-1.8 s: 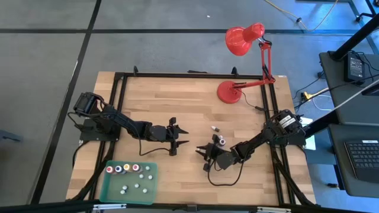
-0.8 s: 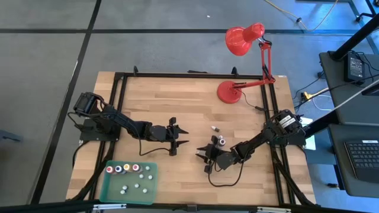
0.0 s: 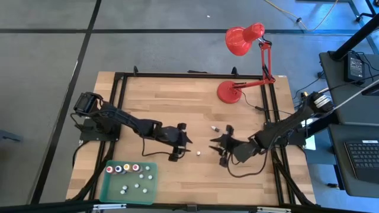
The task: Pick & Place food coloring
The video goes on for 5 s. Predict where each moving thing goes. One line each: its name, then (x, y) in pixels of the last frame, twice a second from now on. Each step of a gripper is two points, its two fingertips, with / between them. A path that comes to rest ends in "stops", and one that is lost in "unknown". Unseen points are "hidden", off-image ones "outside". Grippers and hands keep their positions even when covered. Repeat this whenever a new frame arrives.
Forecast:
robot's left gripper: (193, 144)/(191, 151) (199, 144)/(197, 151) (201, 147)/(199, 154) (200, 149)/(198, 156) (201, 150)/(198, 156) (200, 149)/(198, 155) (200, 149)/(198, 155) (200, 151)/(199, 154) (187, 153)/(187, 154) (158, 166)/(158, 168) (150, 181)/(150, 183)
robot's right gripper: (209, 147)/(210, 142) (211, 140)/(213, 135) (212, 140)/(213, 134) (212, 140)/(213, 134) (213, 141)/(214, 136) stops

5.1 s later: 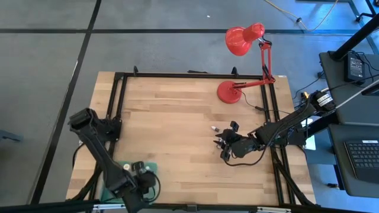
robot's left gripper: (150, 183)/(150, 185) (152, 187)/(153, 189) (153, 186)/(153, 190) (152, 187)/(152, 191) (155, 175)/(155, 178) (165, 151)/(165, 154) (164, 141)/(164, 145) (160, 139)/(160, 143) stops
robot's right gripper: (214, 141)/(216, 136) (214, 141)/(216, 136) (214, 141)/(216, 136) (214, 141)/(216, 136) (213, 141)/(215, 136) (213, 147)/(213, 141) (214, 141)/(214, 135) (212, 142)/(213, 133) (217, 144)/(220, 134) (219, 147)/(222, 137) (221, 146)/(223, 138)

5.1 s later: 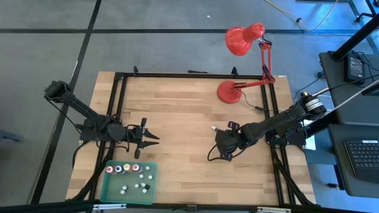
large purple food coloring bottle: hidden (210, 141) (193, 145) (177, 148) (173, 149) stops
robot's left gripper: (160, 140)/(159, 143) (160, 140)/(159, 143) (160, 139)/(159, 143) (160, 140)/(159, 143) (160, 140)/(159, 143) (160, 140)/(159, 144) (158, 148)/(157, 151) (158, 149)/(156, 153) (162, 158)/(161, 162) (168, 161)/(167, 164) (170, 157)/(168, 162)
robot's right gripper: (222, 145)/(223, 139) (213, 143)/(214, 138) (185, 135)/(185, 130) (178, 147)/(177, 142) (177, 152)/(176, 145) (184, 151)/(183, 143) (196, 161)/(194, 153) (198, 155)/(197, 147) (199, 149)/(197, 141) stops

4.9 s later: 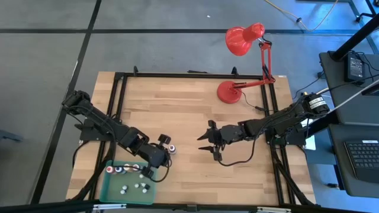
large purple food coloring bottle: (172, 150) (172, 150) hidden hidden hidden hidden hidden hidden hidden (123, 180) (123, 181)
robot's left gripper: (169, 159)/(167, 163) (174, 148)/(171, 158) (174, 138)/(173, 149) (173, 143)/(172, 152) (173, 146)/(172, 150) (167, 155)/(167, 160) (142, 179)/(143, 184) (114, 183)/(117, 187) (115, 177)/(119, 180) (119, 178)/(123, 181) (119, 178)/(123, 182)

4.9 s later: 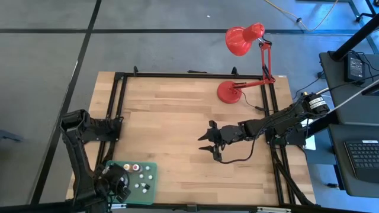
robot's left gripper: (119, 178)/(123, 182) (119, 178)/(123, 182) (117, 175)/(121, 180) (129, 163)/(133, 169) (153, 142)/(156, 148) (183, 137)/(183, 144) (180, 139)/(178, 146) (163, 134)/(161, 140) stops
robot's right gripper: (199, 149)/(198, 140) (199, 149)/(198, 141) (199, 149)/(198, 141) (199, 149)/(198, 140) (198, 148)/(197, 140) (199, 149)/(199, 141) (202, 142)/(203, 135) (215, 137)/(219, 131) (218, 136)/(223, 131) (220, 140)/(224, 135) (219, 138)/(220, 136)

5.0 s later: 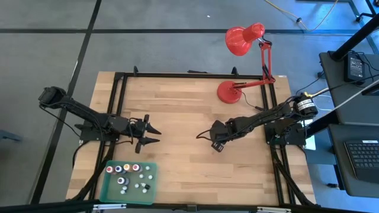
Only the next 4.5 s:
robot's left gripper: (162, 134)/(160, 141) (162, 134)/(160, 141) (157, 139)/(154, 145) (154, 144)/(150, 150) stops
robot's right gripper: (219, 138)/(220, 136) (203, 135)/(204, 133) (175, 144)/(175, 141) (171, 151)/(171, 149) (171, 150)/(172, 148) (172, 151)/(172, 148) (172, 154)/(173, 147) (191, 154)/(191, 145) (198, 174)/(194, 165) (204, 163)/(202, 154)

